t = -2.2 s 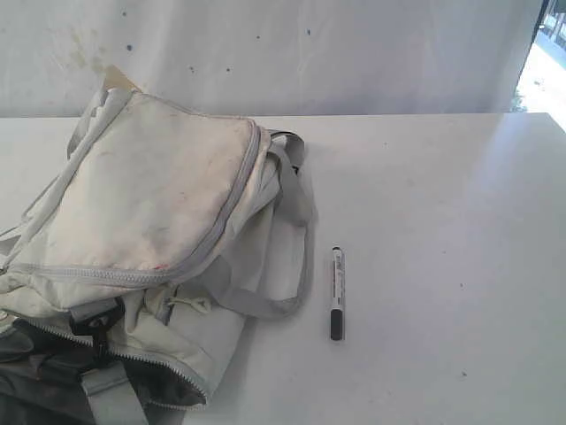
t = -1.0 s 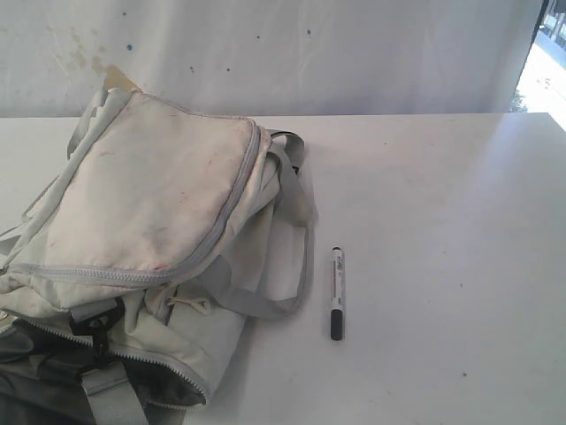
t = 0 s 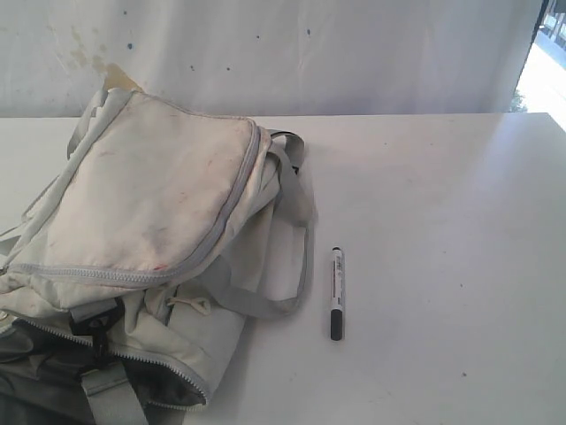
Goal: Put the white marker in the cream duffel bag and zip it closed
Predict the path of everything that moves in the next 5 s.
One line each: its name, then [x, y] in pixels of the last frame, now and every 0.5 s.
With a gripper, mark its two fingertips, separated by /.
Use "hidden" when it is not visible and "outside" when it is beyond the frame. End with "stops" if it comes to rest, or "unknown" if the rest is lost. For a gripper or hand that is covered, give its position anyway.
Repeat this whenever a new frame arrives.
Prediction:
white marker with black cap: [337, 294] [337, 294] [337, 294] [337, 294] [337, 294] [337, 294] [337, 294] [337, 294] [344, 294] [354, 295] [361, 296]
cream duffel bag: [141, 261] [141, 261] [141, 261] [141, 261] [141, 262] [143, 262] [145, 261] [149, 261] [155, 261] [159, 262] [159, 263]
robot's left gripper: outside outside outside outside outside outside/[13, 341] [1, 326]/[4, 328] outside [74, 261]/[77, 262] [85, 252]/[87, 253] [75, 277]/[77, 278]
robot's right gripper: outside outside outside outside outside outside outside outside outside [491, 254]/[491, 254] [441, 268]/[441, 268]

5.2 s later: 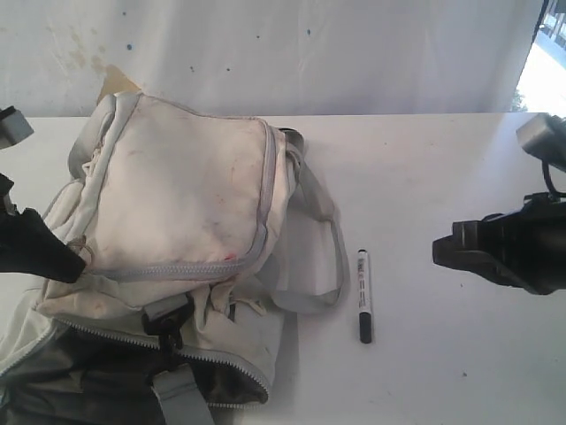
robot's left gripper: [70, 271]/[84, 276] [71, 251]/[108, 258] [72, 205]/[114, 209] [14, 215]/[70, 193] [49, 232]/[94, 200] [76, 237]/[113, 202] [99, 229]/[99, 228] [49, 264]/[86, 246] [58, 264]/[93, 242] [94, 263]/[111, 249] [114, 260]/[114, 260]
robot's right gripper: [433, 257]/[433, 257] [379, 256]/[393, 255] [334, 226]/[359, 222] [295, 204]/[319, 203] [177, 231]/[208, 229] [108, 231]/[144, 228] [75, 226]/[123, 220] [68, 240]/[116, 232] stops

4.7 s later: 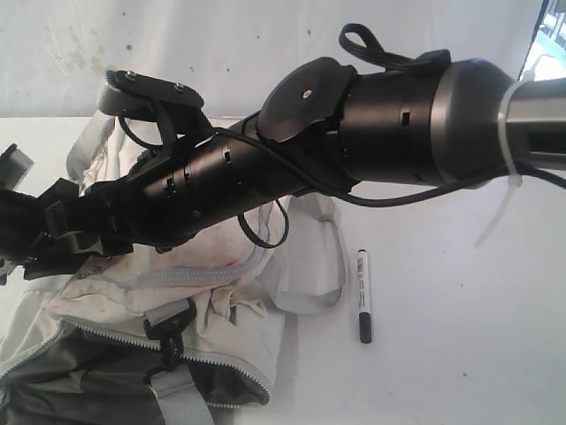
white marker with black cap: [364, 297] [364, 297] [379, 297] [364, 297] stops
cream duffel bag: [160, 264] [174, 264] [177, 260] [176, 260] [174, 259] [167, 258] [160, 258] [158, 257] [158, 256] [156, 255] [160, 260]
robot's left gripper: [98, 265]/[117, 248] [120, 259]/[121, 258] [94, 228]/[95, 227] [94, 224]/[94, 224] [93, 218]/[94, 218] [68, 206]/[69, 206] [49, 206]/[50, 206] [47, 213]/[47, 212] [51, 199]/[51, 198] [42, 183]/[55, 162] outside/[27, 128]
robot's right gripper: [67, 240]/[116, 233] [69, 238]/[117, 230] [89, 223]/[134, 218] [55, 221]/[101, 221] [71, 218]/[90, 218] [87, 194]/[89, 193] [108, 211]/[110, 211] [225, 227]/[227, 226] [270, 211]/[272, 211] [260, 213]/[262, 213] [253, 207]/[255, 206]

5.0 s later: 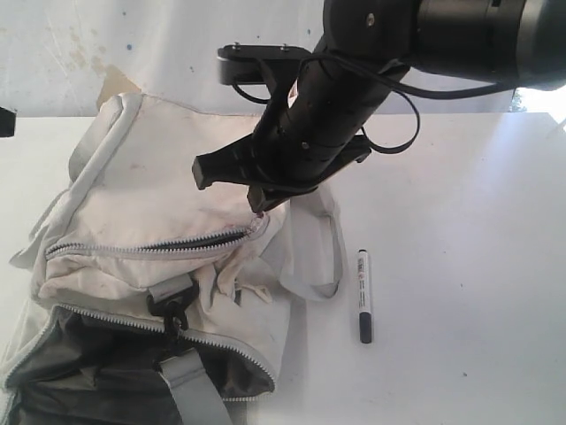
robot's left gripper: outside/[27, 128] [110, 165]/[133, 194] [158, 206]/[187, 263] [181, 203]/[208, 268] [199, 232]/[209, 253] [194, 214]/[195, 216] [180, 221]/[181, 223] [161, 243]/[162, 246] [163, 234]/[164, 236] [163, 223]/[165, 225] [153, 206]/[175, 240]
robot's right gripper: [253, 207]/[255, 206] [245, 204]/[247, 204] [241, 198]/[243, 197] [239, 193]/[240, 193] [238, 191]/[240, 191] [239, 193]/[241, 193] [265, 152]/[267, 152] [301, 133]/[302, 133] [305, 109]/[306, 109] [309, 111]/[324, 112] [294, 129]/[327, 134]

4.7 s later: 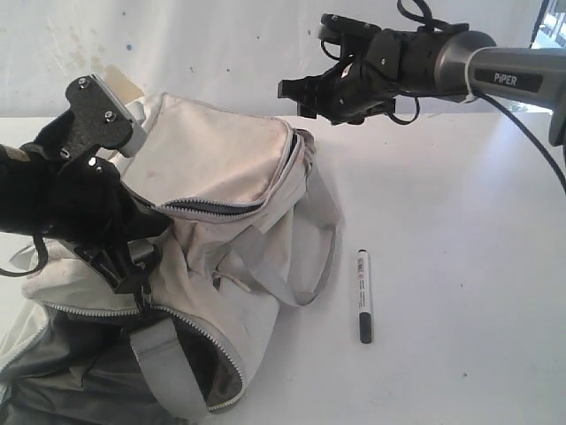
cream duffel bag: [154, 259] [157, 260] [157, 261] [157, 262] [157, 262] [157, 263] [157, 264] [157, 262] [155, 251] [154, 244] [152, 239]
robot's left gripper: [163, 223]/[165, 226] [149, 200]/[180, 246] [163, 192]/[201, 230] [168, 191]/[204, 231] [188, 202]/[220, 234] [189, 224]/[210, 265] [194, 251]/[194, 252] [186, 148]/[186, 148] [112, 91]/[113, 91] [102, 70]/[103, 70] [96, 60]/[97, 60]
robot's right gripper: [298, 112]/[328, 116] [296, 136]/[330, 139] [310, 143]/[333, 143] [322, 169]/[347, 170] [361, 189]/[387, 187] [371, 203]/[398, 200] [372, 212]/[399, 209] [365, 238]/[391, 236] [356, 258]/[380, 258] [345, 275]/[369, 275] [345, 278]/[368, 279]

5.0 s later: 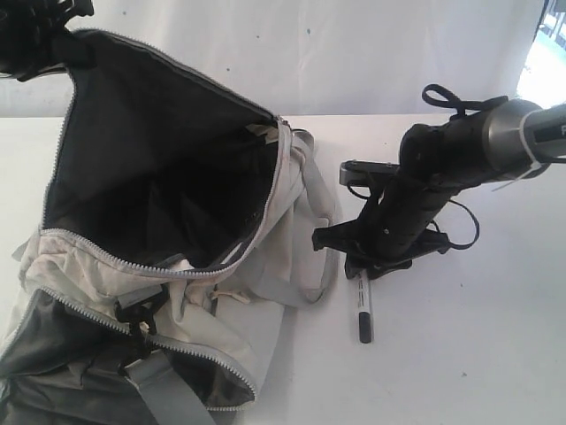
white marker with black cap: [364, 297] [370, 297] [360, 269] [346, 232] [304, 194] [248, 176] [223, 181] [220, 198] [226, 217] stops
cream duffel bag: [152, 239] [152, 238] [152, 237] [152, 237] [152, 237] [152, 237] [152, 237] [152, 238] [153, 246] [156, 257] [157, 262]
robot's left gripper: [96, 60]/[97, 60] [93, 53]/[94, 53] [93, 54]/[94, 54] [94, 56]/[95, 56] [95, 57]/[95, 56] [95, 57]/[95, 56] [95, 57]/[96, 57] [95, 58]/[96, 57] [104, 73]/[105, 73] [133, 119]/[134, 119] [179, 182]/[187, 190]
robot's right gripper: [345, 278]/[368, 279] [351, 280]/[363, 280] [354, 279]/[366, 279] [344, 215]/[356, 217] [290, 155]/[301, 162] [235, 129]/[246, 135] [202, 138]/[212, 146] [193, 157]/[225, 169] [249, 177]/[266, 183] [285, 156]/[300, 163] [295, 146]/[310, 152]

